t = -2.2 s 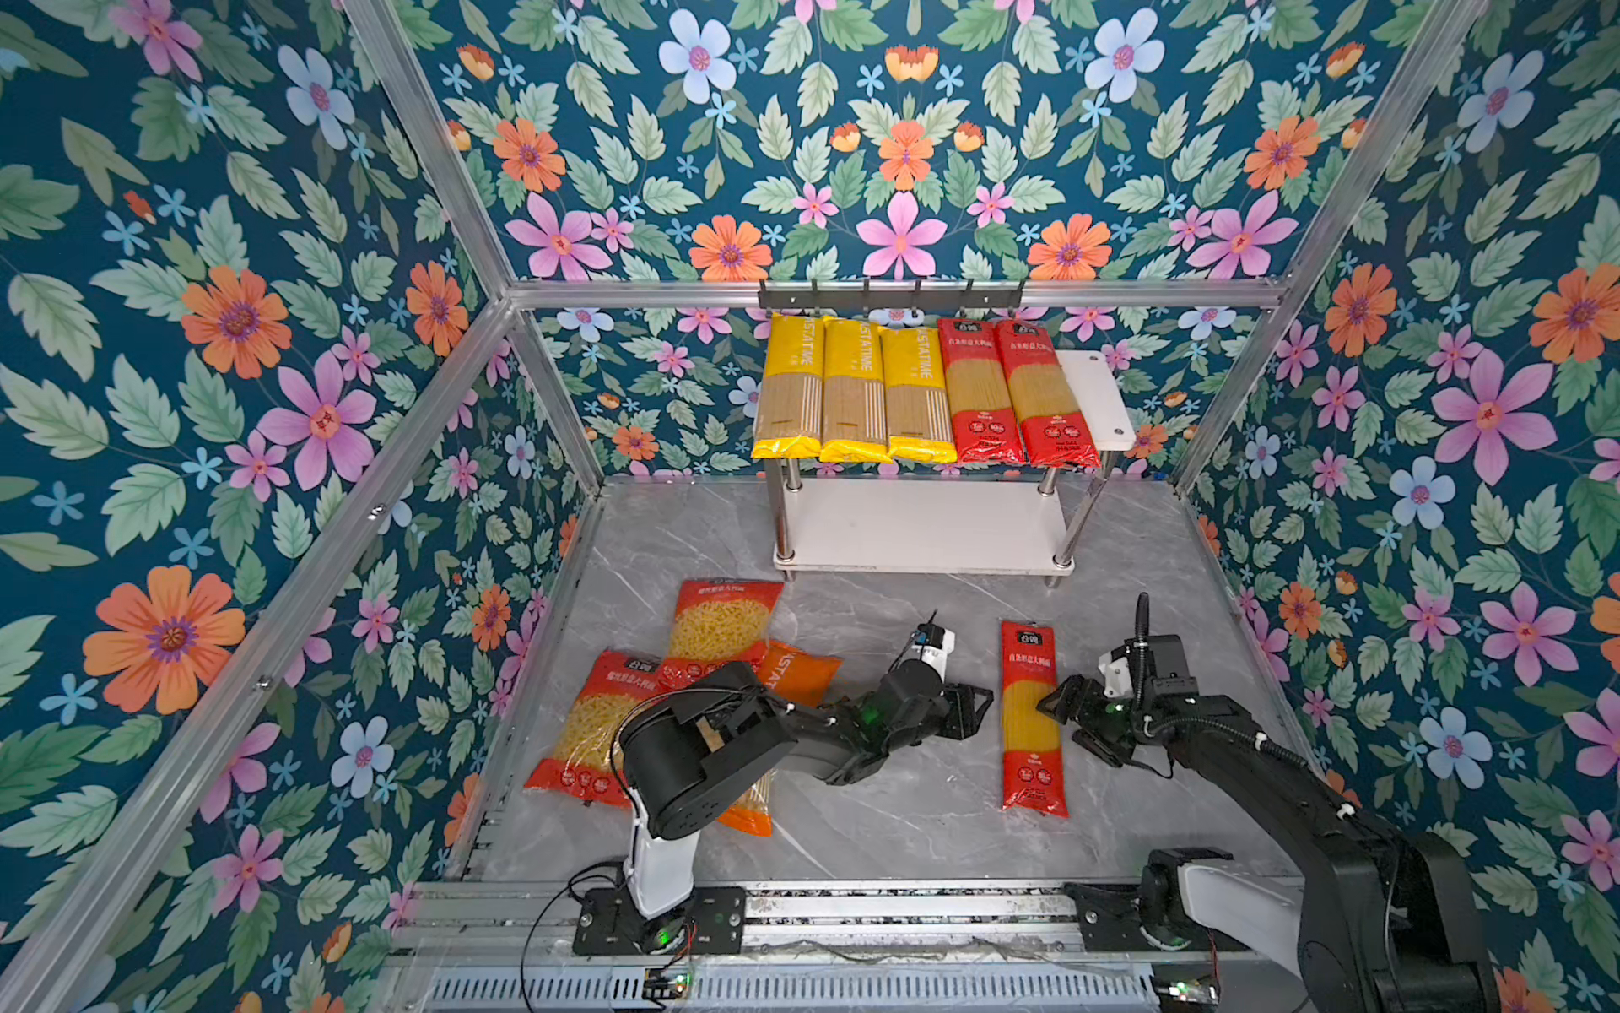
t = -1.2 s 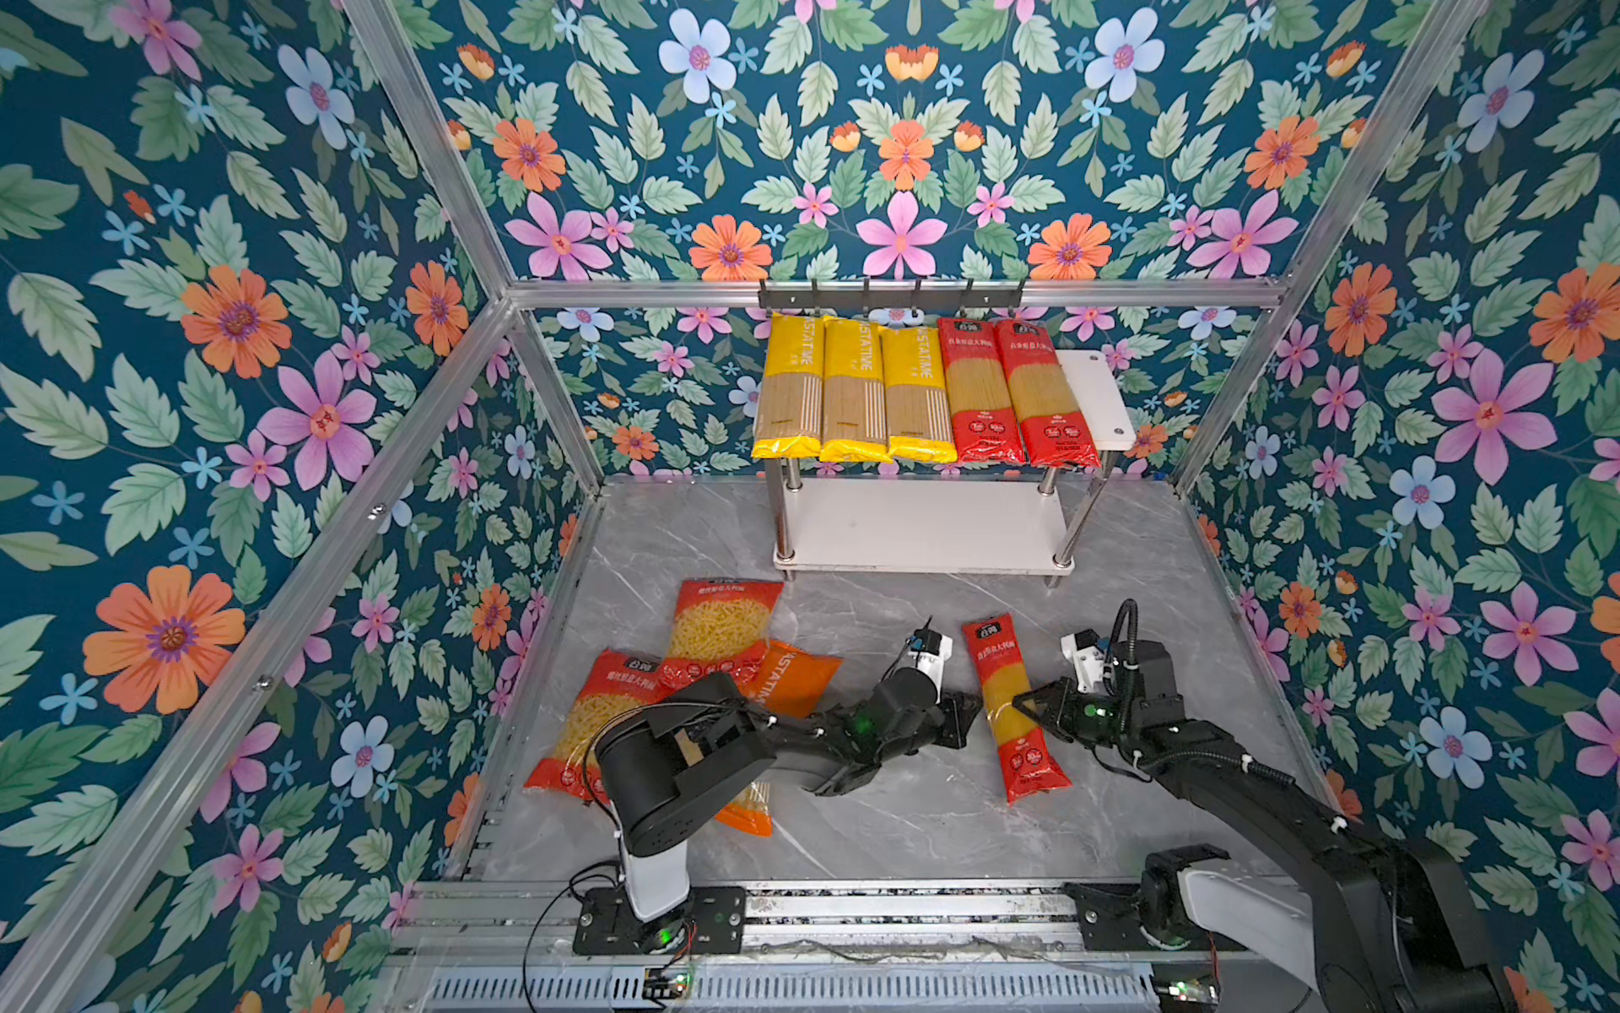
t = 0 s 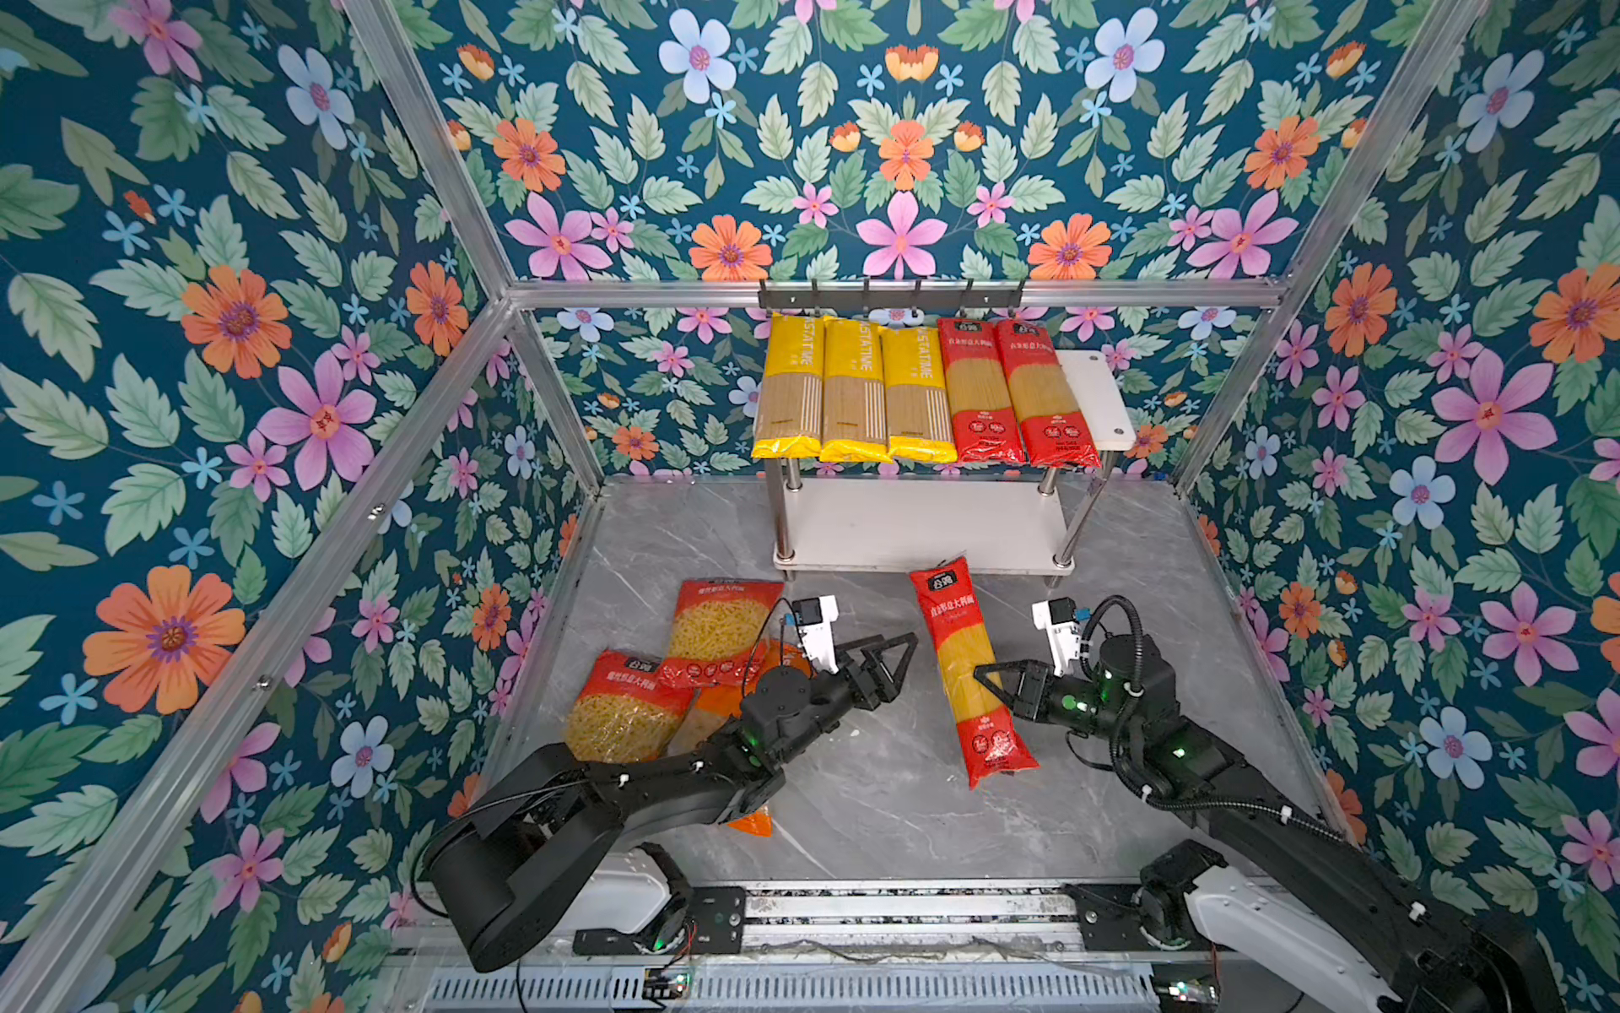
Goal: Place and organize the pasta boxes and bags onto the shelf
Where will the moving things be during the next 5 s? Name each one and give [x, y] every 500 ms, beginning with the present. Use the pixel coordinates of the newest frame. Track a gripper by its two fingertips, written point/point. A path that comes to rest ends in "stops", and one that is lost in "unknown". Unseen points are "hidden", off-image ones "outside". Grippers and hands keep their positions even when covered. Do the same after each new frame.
red spaghetti pack: [969, 669] [942, 660] [926, 643] [928, 605] [928, 572] [924, 545] [944, 484] [1008, 446] [1072, 413] [1098, 396] [1100, 398]
robot's left gripper: [884, 640]/[915, 639] [916, 629]/[940, 630] [927, 610]/[932, 610] [907, 566]/[915, 567] [927, 536]/[934, 536] [913, 520]/[920, 518] [887, 510]/[912, 506] [886, 610]/[925, 609] [909, 645]/[952, 648] [923, 644]/[967, 650] [928, 644]/[972, 651]
robot's right gripper: [974, 671]/[977, 672] [948, 664]/[949, 664] [942, 651]/[947, 651] [957, 682]/[967, 685] [943, 641]/[943, 644] [958, 609]/[956, 608] [978, 538]/[977, 540] [1196, 411]/[1193, 423] [1137, 433]/[1135, 445] [1108, 412]/[1107, 424] [1121, 417]/[1118, 453]

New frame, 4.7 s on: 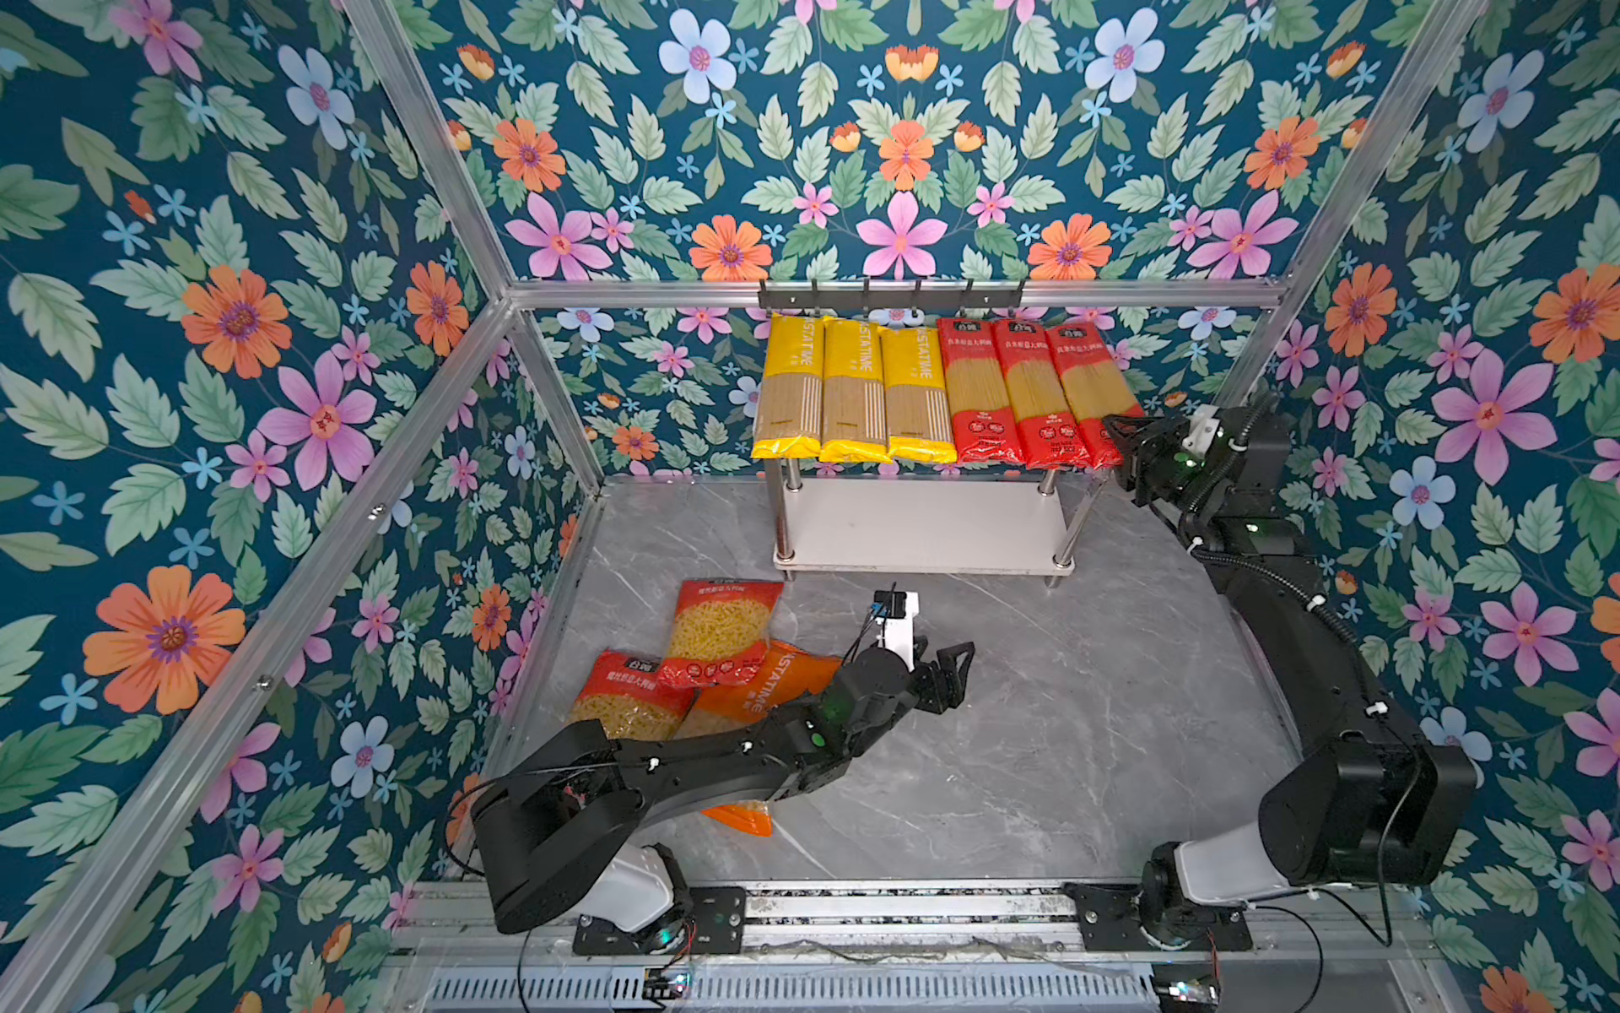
red short pasta bag: [721, 633] [721, 633] [721, 633] [721, 633] [721, 633] [721, 633] [721, 633] [721, 633] [728, 634] [773, 640] [882, 669]
orange pasta bag: [752, 734] [752, 734] [752, 734] [752, 734] [752, 734] [752, 734] [752, 734] [752, 734] [754, 738] [765, 746] [787, 757]
robot's left gripper: [928, 641]/[972, 648] [928, 645]/[971, 652] [931, 646]/[974, 655] [902, 635]/[952, 647] [865, 628]/[916, 636] [777, 661]/[825, 654] [709, 673]/[756, 653] [676, 673]/[724, 650] [677, 671]/[724, 650] [693, 652]/[737, 634] [779, 650]/[822, 643]
robot's right gripper: [1109, 416]/[1108, 435] [1129, 439]/[1125, 471] [1117, 437]/[1115, 447] [1116, 453]/[1114, 488] [1035, 563]/[1047, 589] [945, 698]/[972, 713] [835, 700]/[863, 711] [759, 647]/[788, 657] [746, 654]/[756, 658] [798, 652]/[799, 653] [924, 683]/[925, 684]

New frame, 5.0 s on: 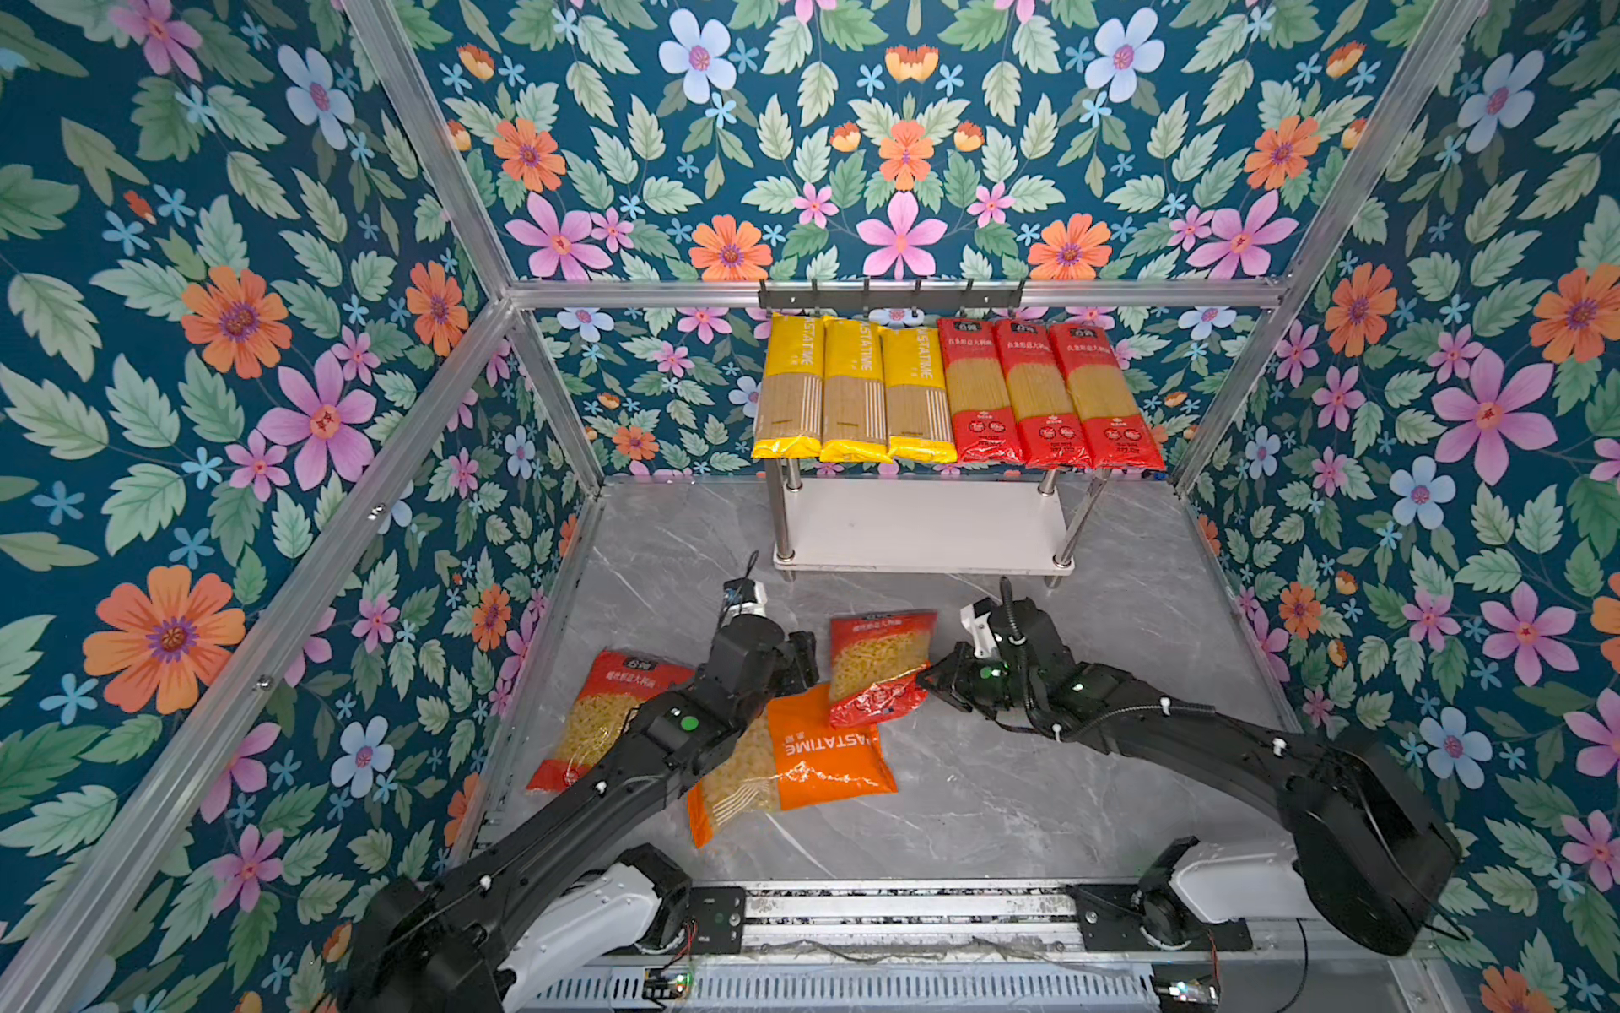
red short pasta bag: [878, 666] [937, 707] [937, 707] [937, 707] [933, 698] [927, 681] [910, 611] [893, 549] [871, 526] [848, 524] [839, 528]
robot's left gripper: [771, 648]/[814, 640] [821, 664]/[862, 659] [862, 690]/[899, 686] [869, 697]/[907, 691] [896, 698]/[929, 694] [906, 683]/[918, 682] [894, 598]/[900, 597] [860, 529]/[873, 530] [826, 548]/[852, 550] [776, 576]/[804, 576] [773, 590]/[801, 588]
robot's right gripper: [917, 679]/[918, 679] [997, 722]/[1011, 732] [961, 699]/[977, 707] [977, 686]/[1002, 703] [948, 702]/[973, 716] [945, 691]/[949, 692] [933, 608]/[935, 609] [904, 527]/[906, 528] [885, 517]/[887, 519] [856, 514]/[857, 516] [869, 546]/[882, 560]

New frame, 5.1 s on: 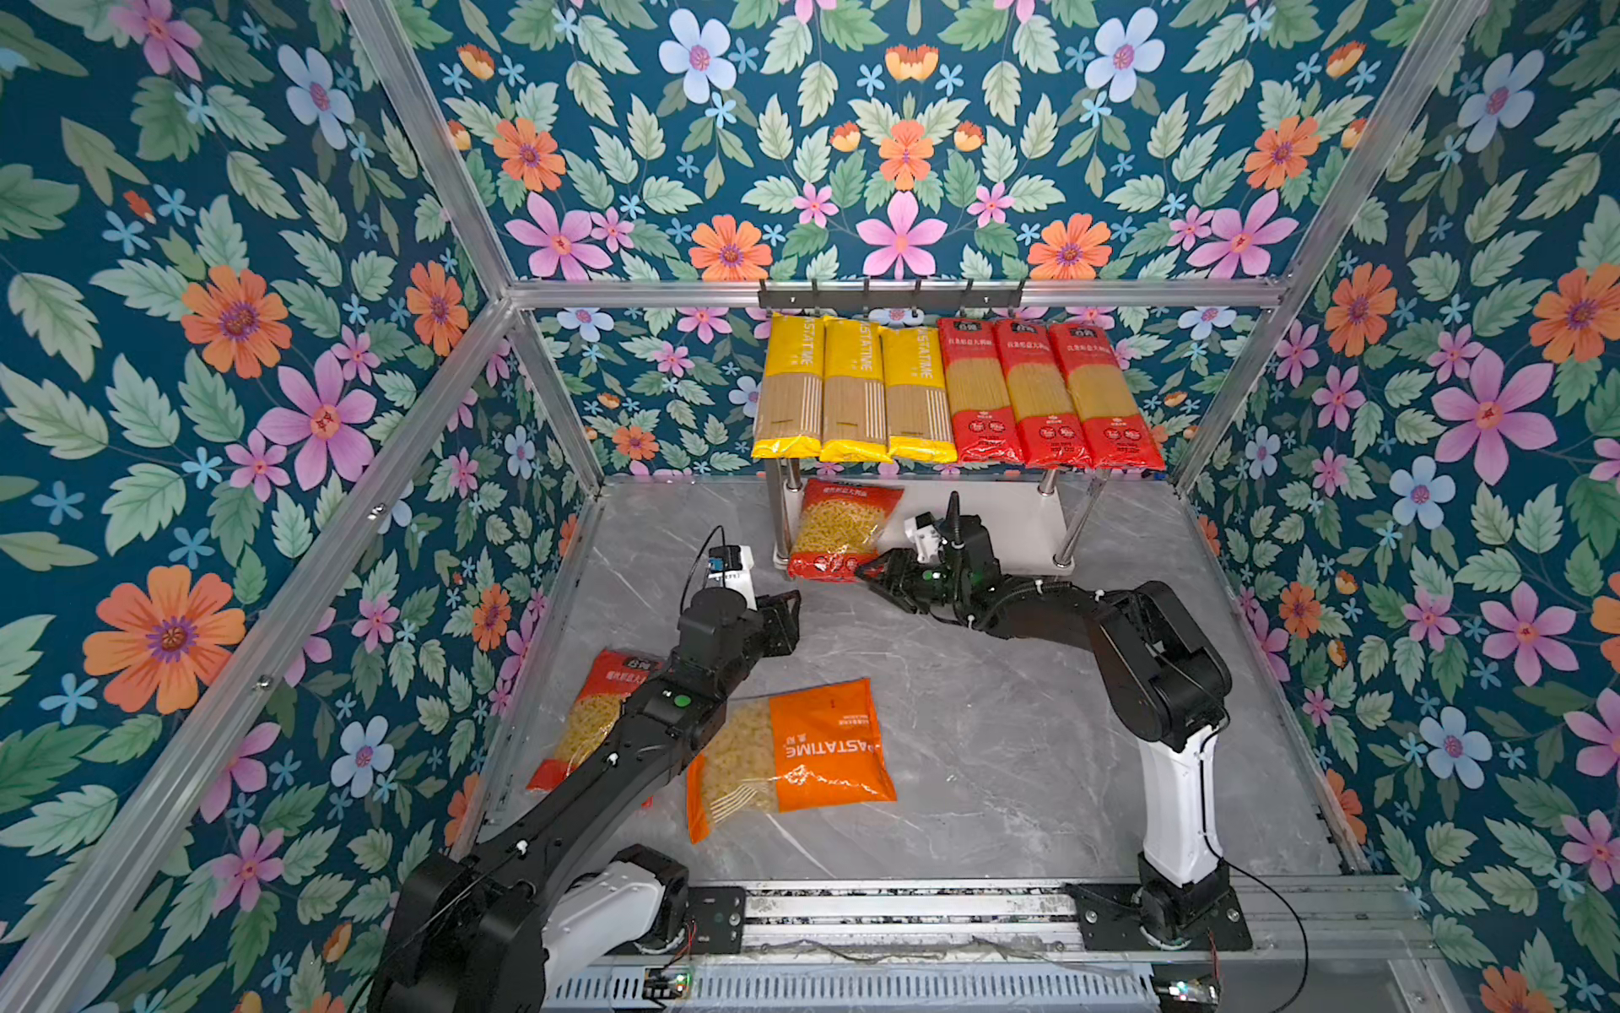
red short pasta bag: [610, 727] [610, 727] [610, 727] [609, 727] [606, 726] [630, 720] [707, 702] [824, 669] [866, 662] [869, 664] [881, 663]
orange pasta bag: [787, 755] [787, 755] [787, 755] [787, 755] [787, 757] [787, 761] [795, 764] [848, 784] [868, 793] stops
robot's left gripper: [772, 600]/[799, 596] [771, 613]/[796, 609] [746, 608]/[774, 601] [649, 638]/[687, 618] [642, 646]/[681, 627] [654, 633]/[693, 615] [708, 613]/[745, 600] [767, 621]/[804, 614] [790, 626]/[828, 622] [812, 629]/[849, 625] [832, 637]/[864, 631]
robot's right gripper: [858, 569]/[872, 583] [857, 553]/[861, 557] [851, 575]/[865, 588] [735, 674]/[759, 679] [682, 690]/[709, 694] [683, 688]/[687, 689] [750, 661]/[752, 662] [895, 647]/[897, 649] [948, 635]/[970, 650] [919, 687]/[947, 707] [887, 667]/[909, 692]

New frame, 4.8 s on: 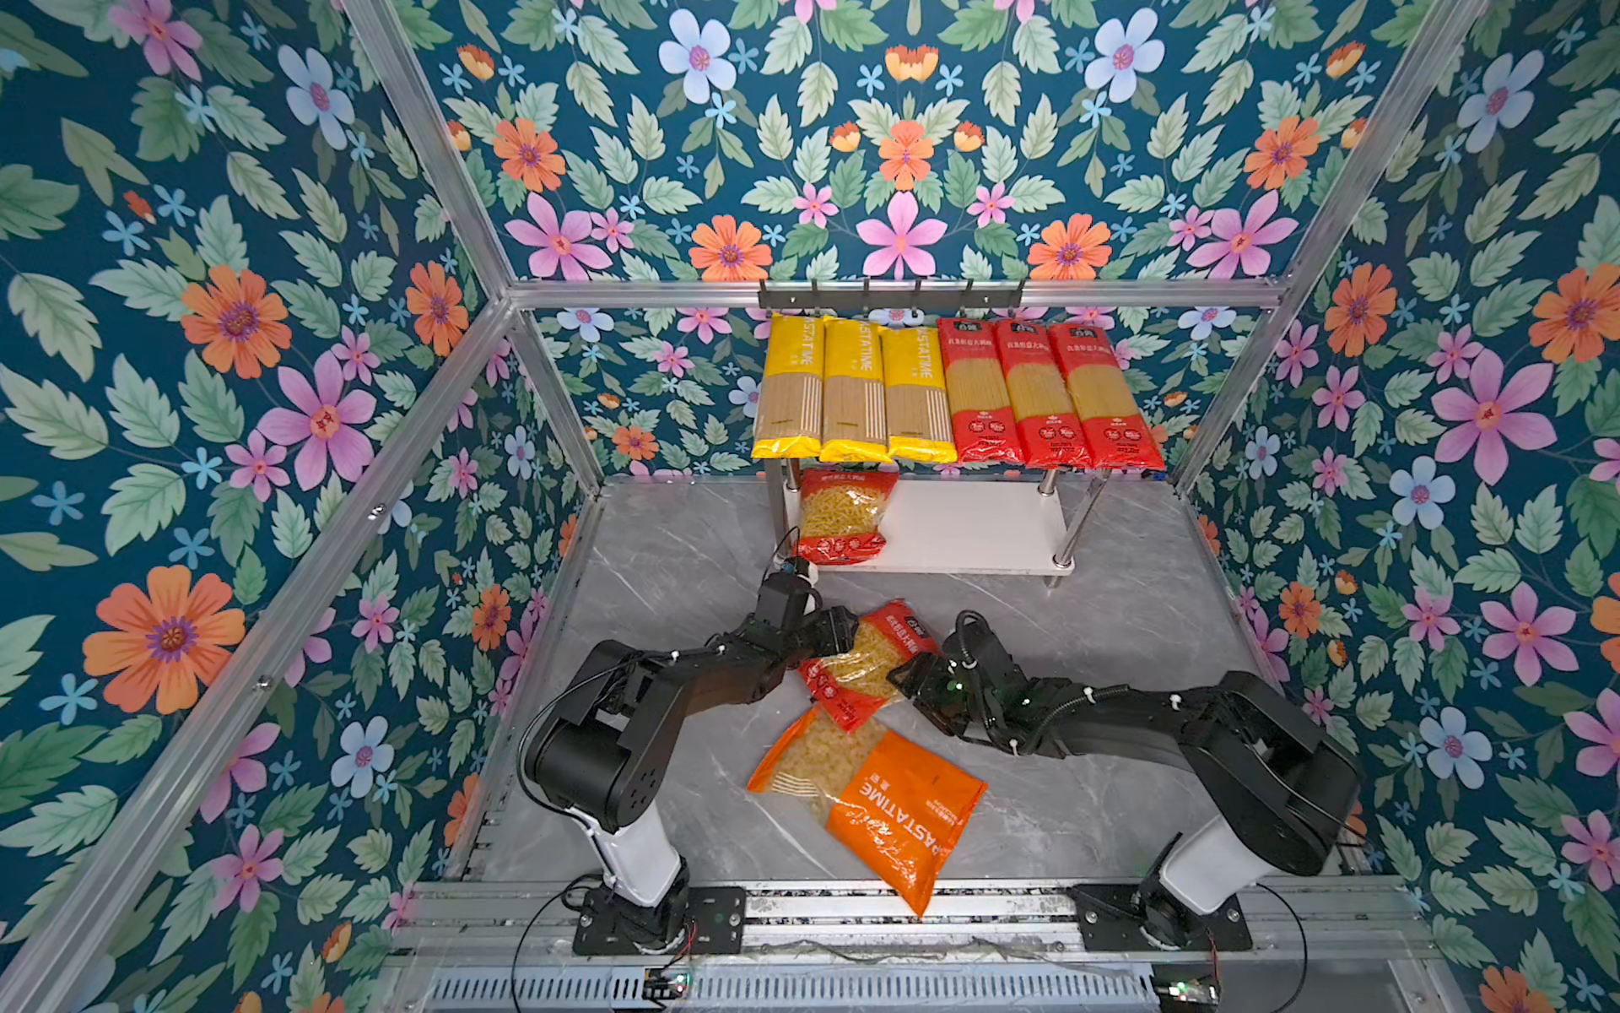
red short pasta bag: [866, 664] [904, 661] [926, 666] [924, 666] [926, 667] [927, 668] [929, 669] [936, 665] [944, 640] [950, 558] [943, 521]
robot's left gripper: [823, 628]/[858, 622] [869, 650]/[899, 645] [863, 645]/[898, 641] [873, 662]/[907, 658] [900, 669]/[926, 667] [898, 673]/[921, 671] [905, 670]/[917, 669] [911, 669]/[919, 668] [922, 650]/[927, 650] [922, 555]/[926, 555] [911, 520]/[914, 521]
robot's right gripper: [891, 676]/[916, 701] [919, 637]/[938, 663] [969, 638]/[997, 661] [953, 664]/[983, 684] [947, 662]/[972, 680] [952, 679]/[982, 696] [944, 677]/[952, 683] [946, 673]/[949, 676] [954, 655]/[958, 657] [952, 561]/[956, 562] [952, 516]/[965, 520]

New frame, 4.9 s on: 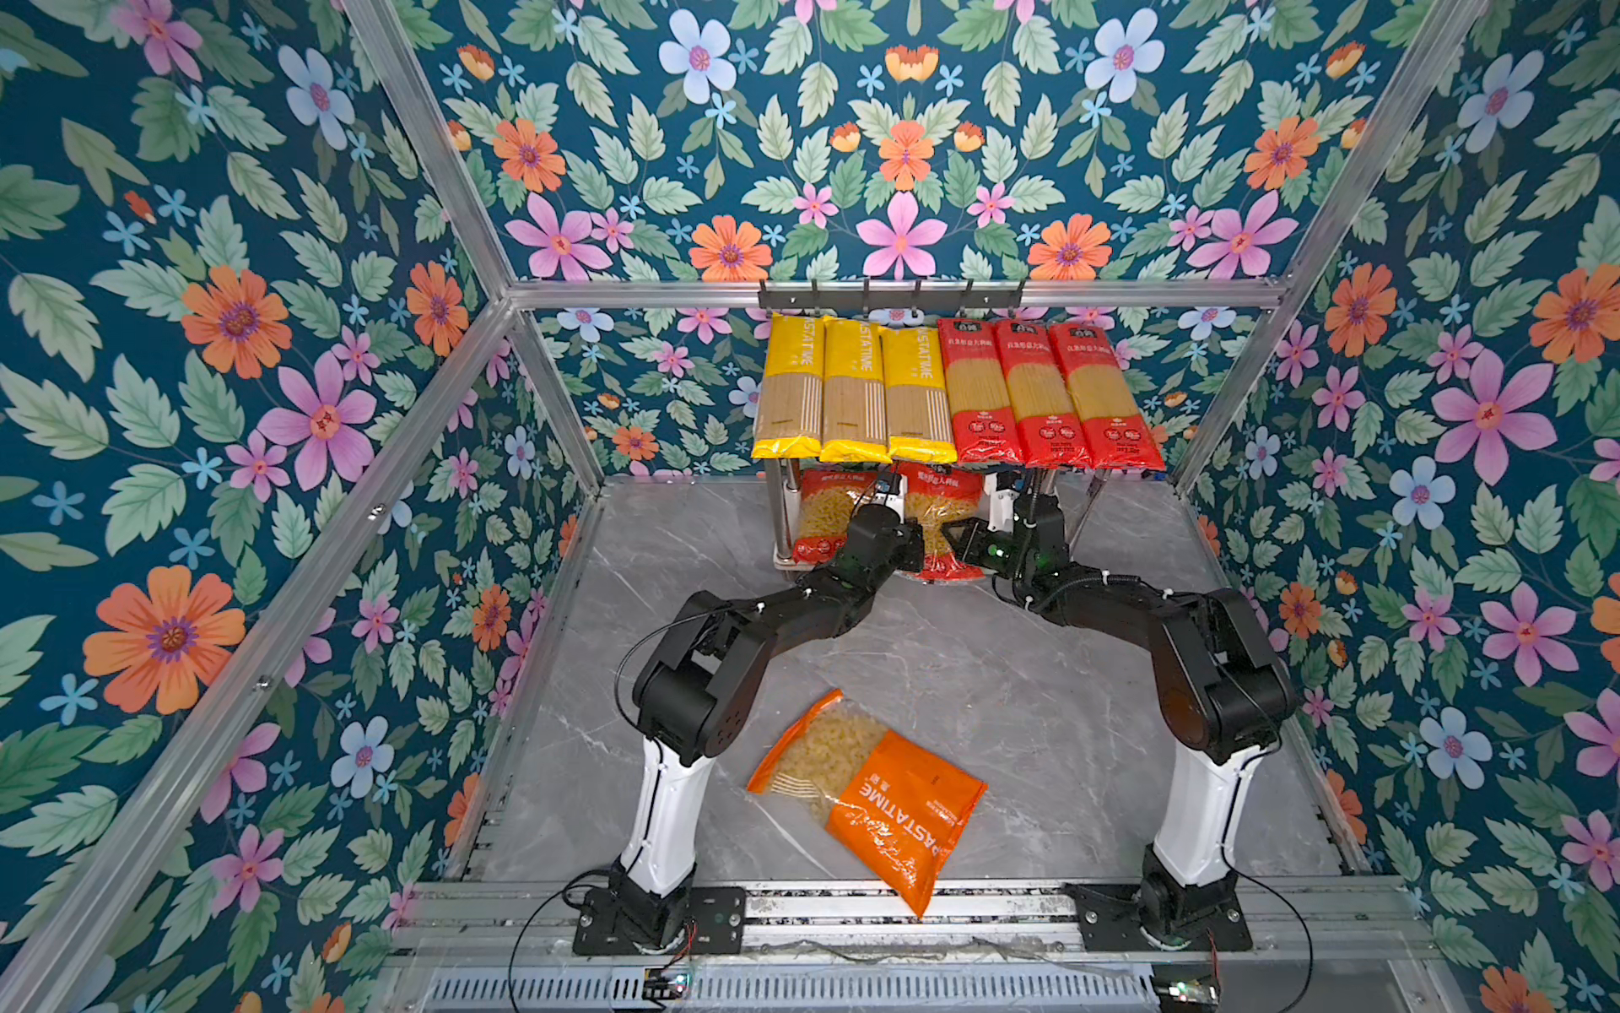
orange pasta bag: [868, 793] [868, 793] [868, 793] [868, 793] [868, 793] [866, 795] [858, 803] [929, 729] [957, 729] stops
robot's left gripper: [912, 520]/[916, 521] [912, 512]/[917, 512] [887, 519]/[913, 521] [831, 597]/[861, 598] [801, 713]/[838, 709] [816, 792]/[858, 790] [821, 789]/[862, 783] [829, 718]/[872, 715] [854, 722]/[898, 722] [904, 724]/[939, 720] [892, 715]/[928, 711]
robot's right gripper: [948, 523]/[955, 525] [968, 541]/[987, 549] [957, 541]/[967, 545] [960, 554]/[981, 564] [920, 677]/[947, 679] [889, 727]/[920, 725] [872, 754]/[880, 754] [947, 692]/[949, 693] [992, 693]/[1011, 704] [979, 710]/[1010, 720] [984, 698]/[1015, 713]

